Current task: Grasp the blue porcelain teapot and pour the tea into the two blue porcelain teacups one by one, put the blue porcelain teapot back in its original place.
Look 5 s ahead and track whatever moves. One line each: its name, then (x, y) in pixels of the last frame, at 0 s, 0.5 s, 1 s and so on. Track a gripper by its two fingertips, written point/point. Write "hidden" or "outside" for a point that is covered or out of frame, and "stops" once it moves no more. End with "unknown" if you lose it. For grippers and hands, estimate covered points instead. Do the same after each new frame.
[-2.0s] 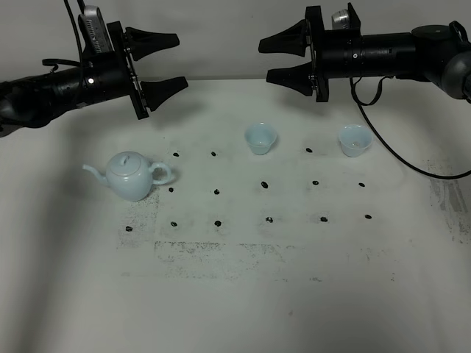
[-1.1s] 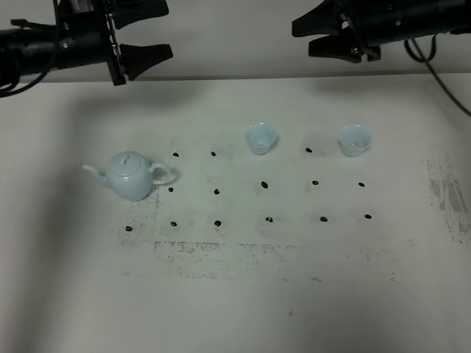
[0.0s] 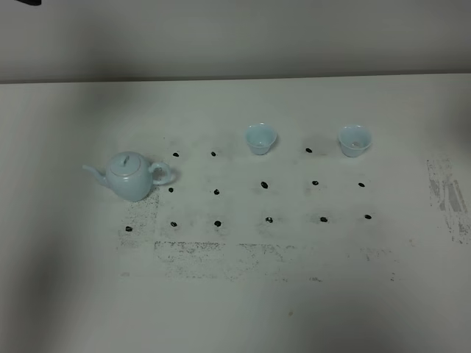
left gripper: (65, 0)/(40, 1) (57, 0)/(32, 4) (54, 0)/(29, 2) (54, 0)/(29, 3) (54, 0)/(29, 3) (54, 0)/(30, 4) (55, 0)/(30, 5) (55, 0)/(31, 4) stops

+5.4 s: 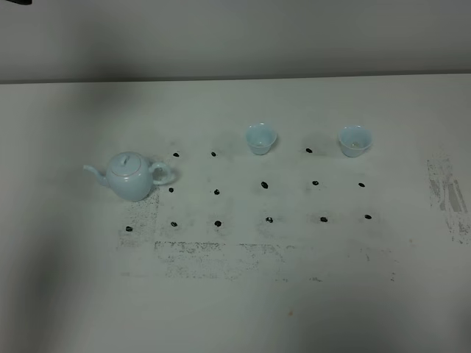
left gripper: (56, 0)/(32, 1) (56, 0)/(32, 1) (65, 0)/(41, 1) (119, 0)/(101, 1) (198, 68)/(176, 73) (225, 119)/(197, 128) (214, 138)/(183, 142) (207, 159)/(174, 154) (200, 163)/(166, 158) (193, 168)/(158, 162) (191, 172)/(156, 165)

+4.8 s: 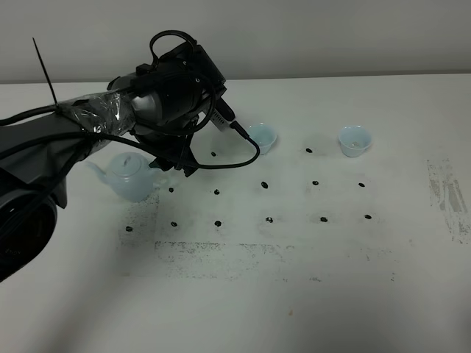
left gripper: (188, 173)/(152, 165) (200, 171)/(167, 163) (200, 177)/(165, 169) (203, 186)/(167, 177) (218, 196)/(183, 187) (228, 202)/(195, 196) (226, 207)/(191, 201) (223, 211)/(187, 207) (229, 212)/(192, 209) (237, 206)/(199, 205) (243, 197)/(206, 198)

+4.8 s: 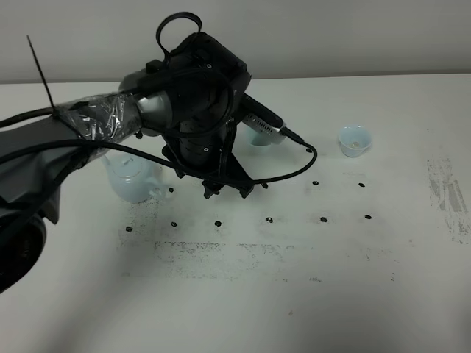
left gripper: (244, 196)/(207, 196) (240, 201)/(205, 200) (236, 207)/(203, 204) (231, 207)/(199, 203) (224, 201)/(192, 196) (208, 202)/(175, 195) (187, 205)/(152, 196) (180, 211)/(146, 202) (176, 216)/(143, 204) (169, 222)/(137, 208) (159, 226)/(127, 214)

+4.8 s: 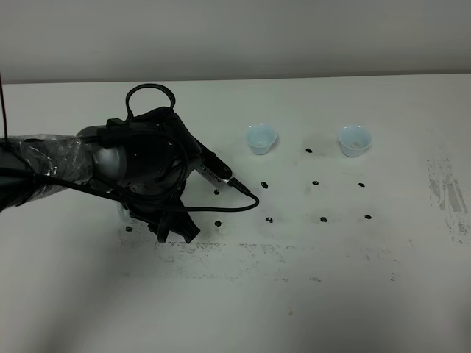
left gripper: (162, 224)/(130, 212) (155, 228)/(122, 217) (158, 231)/(127, 218) (162, 234)/(133, 219) (160, 252)/(130, 233) (154, 258)/(123, 238) (148, 238)/(118, 221) (136, 229)/(106, 212) (131, 227)/(101, 210) (124, 222)/(93, 209) (117, 220)/(85, 208)

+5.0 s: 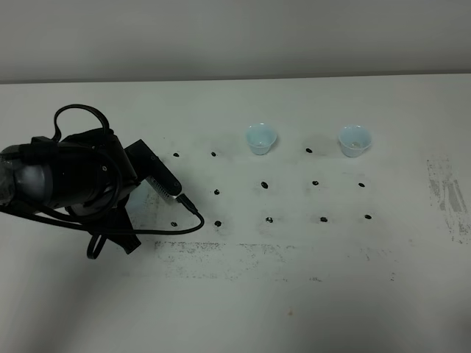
left gripper: (117, 220)/(85, 208) (119, 223)/(88, 210) (120, 225)/(90, 210) (121, 222)/(88, 210) (119, 222)/(86, 211) (117, 225)/(85, 212) (116, 227)/(84, 214) (116, 229)/(83, 216) (116, 229)/(83, 219) (130, 248)/(95, 240) (120, 259)/(83, 256)

